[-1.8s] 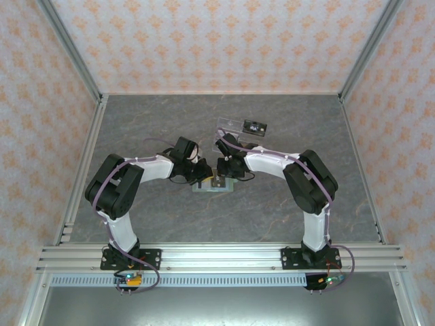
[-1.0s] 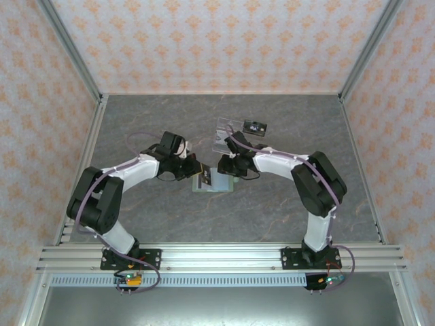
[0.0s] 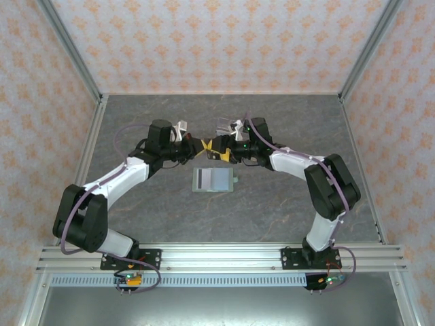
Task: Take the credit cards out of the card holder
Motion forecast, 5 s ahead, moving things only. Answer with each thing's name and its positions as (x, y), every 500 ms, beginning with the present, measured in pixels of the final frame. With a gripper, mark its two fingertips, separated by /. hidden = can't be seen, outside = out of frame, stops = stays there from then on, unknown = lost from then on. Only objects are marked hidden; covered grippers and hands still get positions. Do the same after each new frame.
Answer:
black credit card: (212, 150) (213, 142) (235, 132) (248, 121) (254, 122) (254, 125) stops
robot's left gripper: (206, 147)/(206, 147) (207, 145)/(207, 145) (188, 157)/(201, 146) (167, 152)/(188, 143) (165, 150)/(188, 142) (167, 151)/(189, 142) (170, 152)/(192, 144) (171, 154)/(193, 145) (171, 154)/(193, 145) (168, 165)/(190, 155) (169, 168)/(190, 159)
robot's right gripper: (208, 148)/(215, 154) (214, 141)/(215, 142) (237, 132)/(237, 132) (256, 111)/(256, 111) (256, 121)/(256, 121) (255, 123)/(255, 123) (255, 124)/(255, 124) (254, 128)/(255, 124) (253, 123)/(258, 116) (231, 126)/(243, 122) (210, 163)/(218, 164)

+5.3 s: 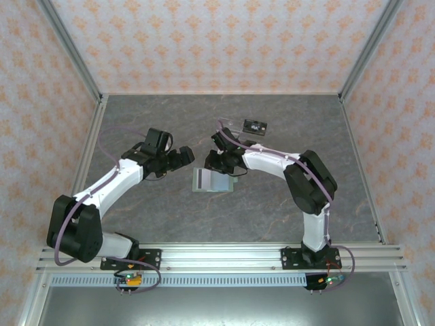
robot's left gripper: (170, 168)/(190, 158) (184, 169)/(198, 163) (194, 175)/(198, 173) (196, 179)/(199, 178) (197, 181)/(197, 181) (197, 181)/(197, 181) (197, 181)/(197, 181) (197, 181)/(197, 181) (194, 182)/(198, 180) (198, 176)/(201, 174) (205, 178)/(205, 178)
robot's right gripper: (208, 167)/(213, 168) (210, 174)/(213, 176) (211, 175)/(213, 176) (210, 181)/(212, 182) (210, 181)/(212, 182) (209, 185)/(212, 185) (210, 186)/(212, 187) (208, 187)/(210, 188) (213, 186)/(213, 186) (217, 186)/(217, 186) (218, 186)/(218, 186)

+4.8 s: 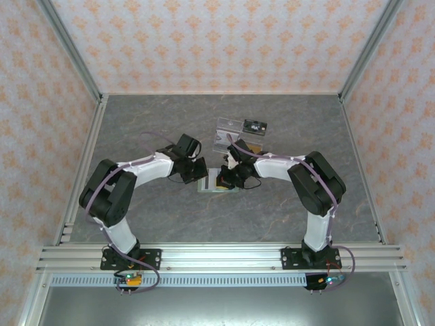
white card with black stripe: (211, 179) (214, 179) (216, 179) (219, 179) (224, 178) (229, 177) (223, 164) (215, 151) (215, 144) stops
robot's left gripper: (205, 175)/(206, 175) (202, 178)/(202, 178) (203, 178)/(203, 178) (208, 177)/(208, 177) (206, 177)/(206, 177) (205, 177)/(205, 177) (201, 163)/(213, 157) (209, 152)/(217, 145) (213, 140)/(213, 140) (212, 138)/(212, 138) (209, 140)/(211, 136)
robot's right gripper: (217, 186)/(217, 186) (221, 187)/(221, 187) (222, 187)/(222, 187) (221, 187)/(221, 187) (226, 186)/(226, 186) (233, 185)/(233, 185) (231, 176)/(231, 176) (221, 159)/(221, 159) (222, 153)/(222, 154) (217, 137)/(220, 141) (218, 136)/(218, 136)

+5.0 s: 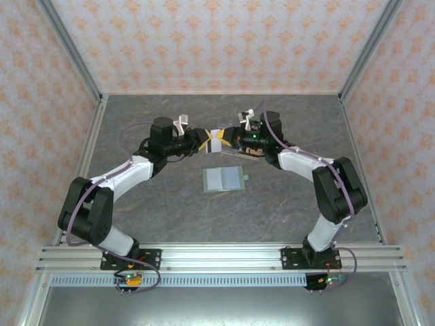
white card with black stripe: (213, 141) (232, 134) (234, 132) (231, 133) (229, 135) stops
robot's left gripper: (209, 139)/(211, 136) (178, 161)/(195, 150) (171, 166)/(191, 155) (170, 167)/(191, 157) (171, 168)/(191, 157) (171, 169)/(192, 159) (172, 169)/(192, 159) (173, 170)/(193, 160) (173, 170)/(193, 160) (180, 172)/(199, 164) (202, 175)/(211, 172)
robot's right gripper: (218, 136)/(218, 136) (234, 129)/(234, 129) (232, 125)/(232, 125) (227, 128)/(227, 128) (227, 130)/(227, 130) (225, 132)/(225, 132) (224, 132)/(224, 132) (223, 130)/(223, 130) (222, 134)/(224, 129) (227, 137)/(232, 132) (227, 159)/(235, 159)

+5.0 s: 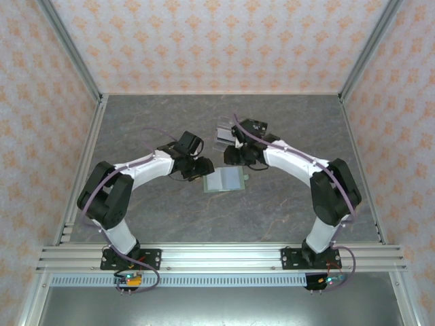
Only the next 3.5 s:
green card holder: (224, 179) (226, 179) (226, 179) (220, 176) (213, 173) stops
robot's left gripper: (201, 175)/(211, 172) (208, 177)/(212, 175) (215, 174)/(215, 174) (202, 170)/(206, 168) (165, 155)/(188, 148) (117, 157)/(142, 149) (123, 157)/(148, 154) (130, 155)/(154, 152)
robot's right gripper: (227, 159)/(235, 159) (226, 174)/(233, 175) (226, 175)/(231, 175) (220, 164)/(230, 166) (257, 133)/(281, 137) (304, 139)/(328, 149) (297, 148)/(321, 154) (292, 151)/(315, 156)

